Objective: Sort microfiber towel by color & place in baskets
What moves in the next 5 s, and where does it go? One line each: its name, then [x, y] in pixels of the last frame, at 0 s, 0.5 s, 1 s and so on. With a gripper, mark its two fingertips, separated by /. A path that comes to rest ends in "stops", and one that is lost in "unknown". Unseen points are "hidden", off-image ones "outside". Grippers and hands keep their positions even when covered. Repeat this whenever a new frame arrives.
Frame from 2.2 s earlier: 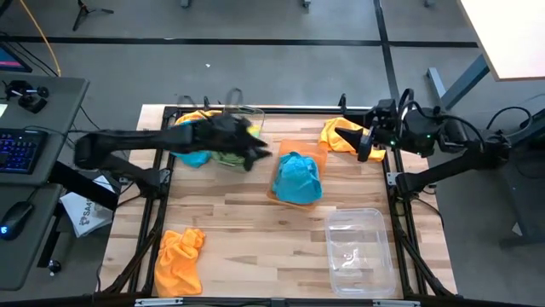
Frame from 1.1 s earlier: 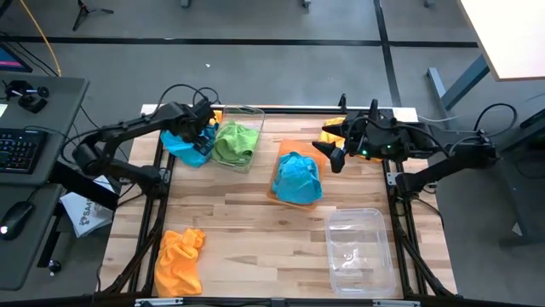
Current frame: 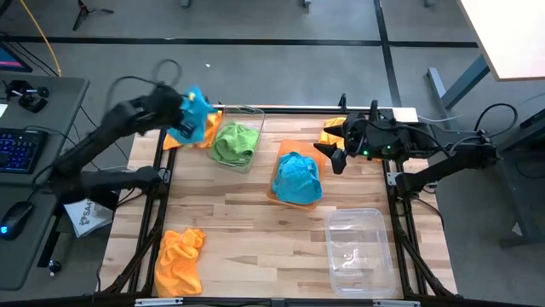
blue towel: [191, 117] [201, 98] [283, 123] [322, 160] [323, 179] [303, 176] [298, 177] stops
robot's left gripper: [182, 116]/[182, 116] [191, 92]/[191, 92] [287, 124]/[287, 124] [312, 151]/[312, 151] [323, 169]/[323, 169] [294, 163]/[294, 163] [289, 178]/[289, 178] [291, 183]/[292, 185] [288, 178]/[291, 188] [287, 168]/[288, 180] [273, 124]/[277, 137]
robot's right gripper: [315, 145]/[324, 131] [336, 114]/[343, 98] [352, 105]/[359, 90] [349, 110]/[356, 95] [346, 118]/[352, 103] [345, 121]/[352, 107] [337, 125]/[345, 110] [327, 130]/[336, 116] [327, 130]/[336, 116] [331, 122]/[341, 109] [357, 132]/[373, 126]

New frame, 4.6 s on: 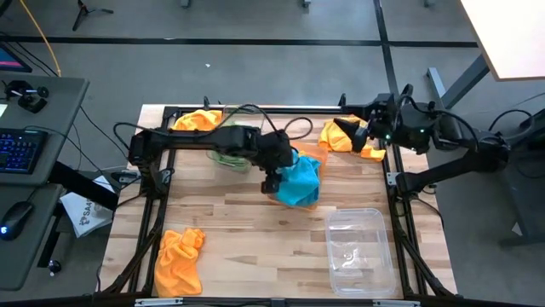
orange towel: [349, 138] [349, 138] [349, 138] [345, 135] [341, 133] [334, 134] [316, 152] [354, 225] [359, 233] [355, 246] [351, 256]
robot's left gripper: [284, 165]/[284, 178] [265, 116]/[268, 128] [230, 106]/[237, 114] [220, 93]/[228, 102] [212, 85]/[219, 95] [209, 73]/[215, 83] [221, 74]/[224, 82] [225, 75]/[227, 81] [223, 73]/[226, 78] stops
robot's right gripper: [335, 119]/[345, 107] [355, 142]/[370, 136] [353, 147]/[368, 147] [351, 149]/[365, 152] [354, 162]/[355, 162] [352, 126]/[353, 126] [335, 154]/[335, 154] [375, 217]/[375, 217] [389, 229]/[389, 229] [372, 258]/[372, 257] [367, 256]/[367, 256]

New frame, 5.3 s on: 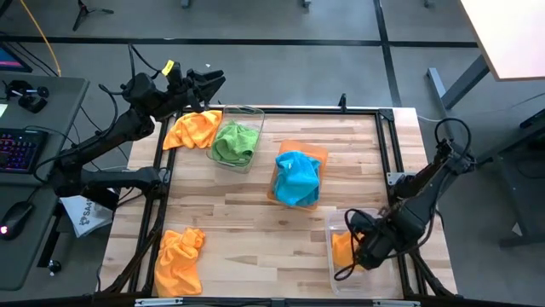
orange towel: [194, 130] [194, 130] [194, 130] [194, 130] [194, 130] [196, 121] [198, 113] [218, 104] [259, 125] [310, 192] [358, 234]
robot's left gripper: [223, 72]/[225, 77] [225, 75]/[227, 81] [213, 101]/[222, 106] [197, 119]/[207, 123] [191, 113]/[201, 115] [196, 120]/[202, 121] [198, 110]/[198, 110] [197, 69]/[197, 69] [245, 93]/[245, 93] [299, 175]/[299, 175] [350, 214]/[350, 214]
robot's right gripper: [365, 245]/[368, 239] [378, 257]/[384, 240] [347, 161]/[361, 155] [338, 135]/[353, 132] [335, 138]/[349, 134] [335, 141]/[348, 134] [335, 142]/[348, 134] [350, 128]/[361, 121] [375, 122]/[388, 115] [378, 125]/[392, 119] [383, 128]/[398, 124]

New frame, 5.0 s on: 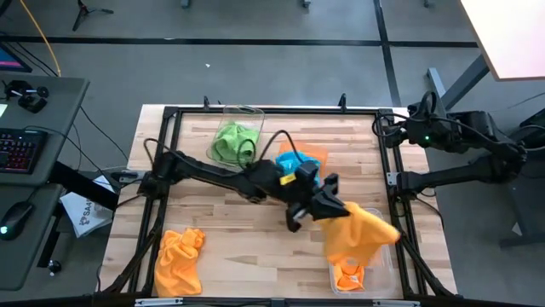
orange towel: [358, 234] [372, 249] [371, 265] [366, 264] stops
orange towel: [179, 263] [179, 263] [179, 263] [179, 263] [179, 263] [179, 263] [179, 263] [179, 264] [187, 265] [231, 255] [296, 249]
robot's left gripper: [350, 214]/[350, 214] [372, 240]/[372, 240] [374, 253]/[374, 256] [367, 255]/[365, 264] [301, 204]/[302, 217] [207, 237]/[211, 247] [164, 251]/[168, 261] [171, 249]/[174, 259] [181, 262]/[181, 262] [241, 239]/[241, 239] [339, 222]/[339, 222]
robot's right gripper: [383, 128]/[398, 124] [383, 128]/[398, 123] [383, 127]/[399, 122] [380, 133]/[395, 128] [370, 138]/[384, 131] [362, 150]/[374, 139] [361, 150]/[373, 140] [361, 150]/[373, 140] [361, 151]/[373, 140] [360, 149]/[372, 140] [366, 135]/[379, 128]

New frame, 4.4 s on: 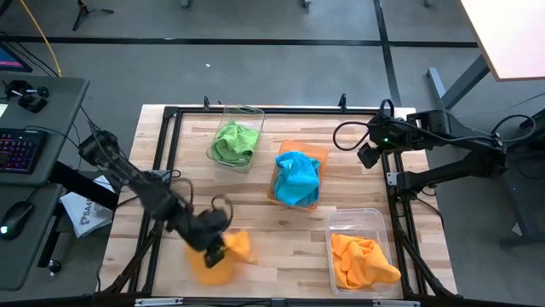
orange towel: [218, 257] [283, 250] [348, 244] [363, 236] [358, 246] [355, 250] stops
robot's left gripper: [225, 248]/[225, 248] [318, 220]/[318, 220] [368, 226]/[368, 226] [381, 233]/[381, 233] [347, 255]/[347, 255] [348, 244]/[348, 248] [332, 237]/[329, 250] [305, 216]/[300, 230] [269, 175]/[269, 190] [256, 189]/[257, 196] [255, 184]/[257, 193]
robot's right gripper: [360, 150]/[372, 140] [362, 140]/[375, 133] [378, 129]/[391, 125] [376, 130]/[389, 126] [376, 129]/[389, 125] [368, 132]/[382, 126] [370, 139]/[382, 133] [369, 164]/[376, 157] [359, 236]/[354, 228] [359, 274]/[359, 259] [348, 266]/[351, 249]

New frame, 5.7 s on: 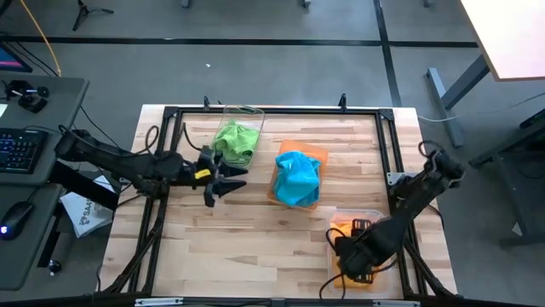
robot's left gripper: [248, 172]/[247, 182] [236, 166]/[232, 178] [229, 137]/[229, 149] [225, 153]/[225, 153] [226, 157]/[226, 157] [226, 157]/[226, 157] [226, 157]/[226, 157] [225, 157]/[225, 157] [218, 161]/[218, 161] [211, 156]/[211, 156] [212, 163]/[212, 163]
robot's right gripper: [356, 264]/[356, 246] [347, 243]/[348, 224] [365, 173]/[366, 172] [375, 170]/[375, 170] [367, 175]/[367, 175] [360, 176]/[360, 176] [350, 183]/[350, 183] [341, 180]/[341, 180] stops

